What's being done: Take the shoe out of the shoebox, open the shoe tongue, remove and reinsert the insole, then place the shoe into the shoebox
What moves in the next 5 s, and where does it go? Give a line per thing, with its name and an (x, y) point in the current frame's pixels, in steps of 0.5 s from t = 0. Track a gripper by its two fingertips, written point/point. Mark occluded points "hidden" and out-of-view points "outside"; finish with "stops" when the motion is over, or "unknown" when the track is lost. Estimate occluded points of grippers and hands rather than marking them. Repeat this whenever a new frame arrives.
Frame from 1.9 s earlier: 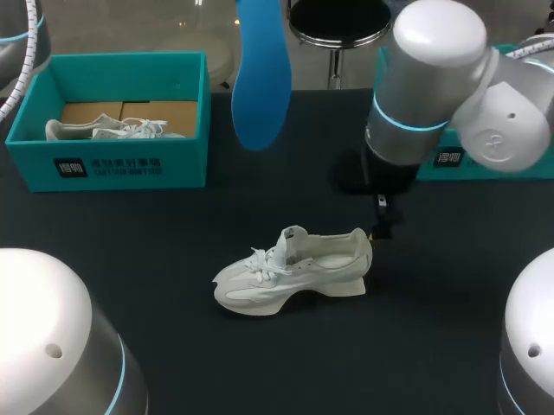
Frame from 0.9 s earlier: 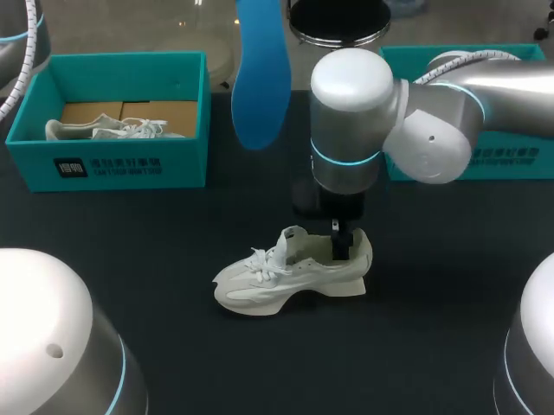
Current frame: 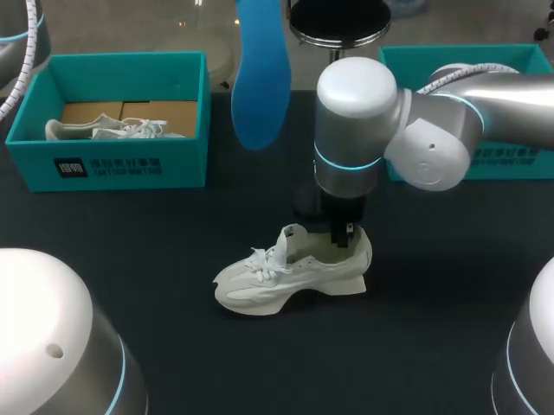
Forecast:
white sneaker: (294, 271) (305, 246) (322, 230) (323, 229) (329, 223) (337, 207) (339, 203) (339, 199) (340, 198) (347, 205) (342, 210)
right gripper: (341, 250)/(341, 243) (352, 223)/(352, 216) (370, 195)/(370, 188) (371, 195)/(371, 188) (375, 195)/(377, 189) (381, 195)/(385, 190) (381, 198)/(386, 194) (380, 200)/(386, 198) (378, 206)/(386, 207) (374, 220)/(382, 223) (365, 231)/(373, 235)

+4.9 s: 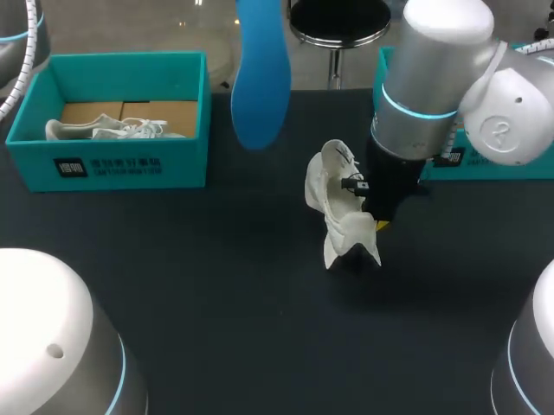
white sneaker: (343, 206) (340, 225) (337, 245) (330, 258) stops
right gripper: (366, 227)/(374, 231) (361, 248)/(369, 251) (357, 268)/(364, 272) (348, 277)/(361, 281) (331, 260)/(375, 270) (331, 250)/(382, 262) (329, 224)/(377, 246) (331, 191)/(369, 224) (325, 178)/(355, 216) (305, 169)/(332, 209) (302, 167)/(330, 208)

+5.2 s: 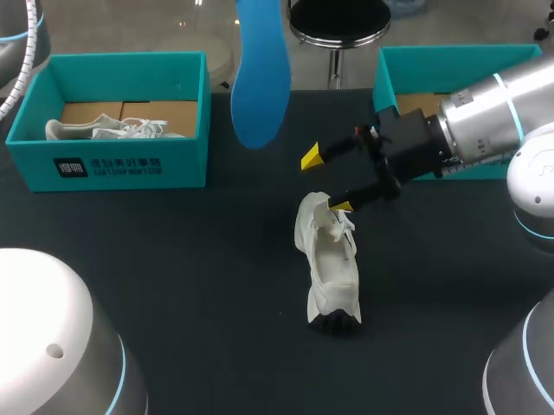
blue and black insole: (261, 66) (261, 66) (261, 66) (261, 66) (261, 66) (238, 71) (226, 100) (223, 107) (223, 109) (213, 110) (203, 111)
left gripper: outside outside outside outside outside (203, 15)/(203, 20) (188, 66)/(188, 71) (183, 79)/(184, 85) (183, 80)/(184, 86) (176, 90)/(174, 96) (169, 99)/(164, 106)
right gripper: (301, 167)/(329, 207) (290, 143)/(307, 195) (285, 131)/(295, 188) (292, 122)/(304, 179) (296, 116)/(310, 174) stops

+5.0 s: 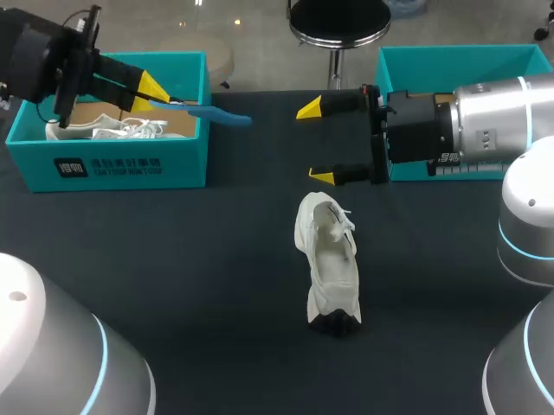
blue and black insole: (203, 111) (209, 131) (244, 142) (279, 150) (285, 150) (287, 155) (289, 160) stops
left gripper: (169, 99)/(164, 106) (179, 124)/(171, 131) (217, 135)/(210, 144) (254, 144)/(248, 153) (259, 141)/(251, 154) (249, 128)/(231, 159) (238, 115)/(211, 163) (227, 106)/(194, 158) (227, 100)/(190, 151) (228, 97)/(183, 140) (239, 82)/(188, 117)
right gripper: (296, 116)/(310, 174) (296, 116)/(310, 174) (296, 116)/(310, 174) (297, 118)/(309, 172) (300, 129)/(307, 162) (301, 134)/(307, 157) (302, 139)/(306, 152) stops

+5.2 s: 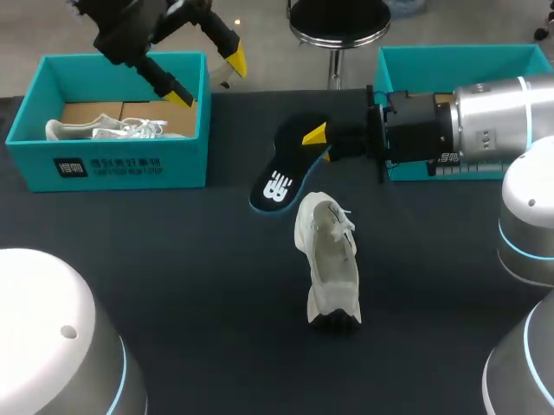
blue and black insole: (290, 163) (290, 163) (290, 163) (290, 163) (289, 177) (291, 188) (293, 198) stops
left gripper: (244, 74)/(191, 106) (271, 61)/(213, 86) (288, 50)/(229, 72) (295, 44)/(234, 64) (296, 43)/(235, 63) (301, 42)/(238, 63) (306, 41)/(243, 62) (308, 38)/(245, 59) (298, 45)/(241, 73) (267, 69)/(225, 110) (239, 86)/(215, 134)
right gripper: (303, 141)/(306, 150) (303, 141)/(306, 150) (303, 141)/(306, 150) (303, 141)/(306, 150) (300, 153)/(303, 162) (301, 163)/(304, 172) (304, 172)/(306, 182) stops

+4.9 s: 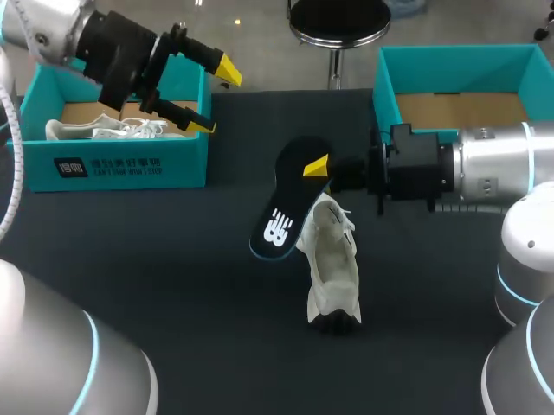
left gripper: (240, 83)/(214, 131) (237, 96)/(220, 145) (236, 98)/(220, 147) (234, 105)/(227, 152) (258, 122)/(249, 173) (282, 139)/(272, 195) (287, 153)/(279, 188) (291, 167)/(287, 182) (293, 171)/(288, 180) (293, 171)/(288, 180) (283, 176)/(278, 186)
right gripper: (304, 172)/(306, 182) (304, 172)/(306, 182) (304, 172)/(306, 182) (304, 172)/(306, 182) (304, 172)/(306, 182) (304, 172)/(306, 182) (304, 172)/(306, 182) (304, 172)/(306, 182) (305, 168)/(308, 183) (307, 156)/(312, 188) (325, 143)/(347, 188)

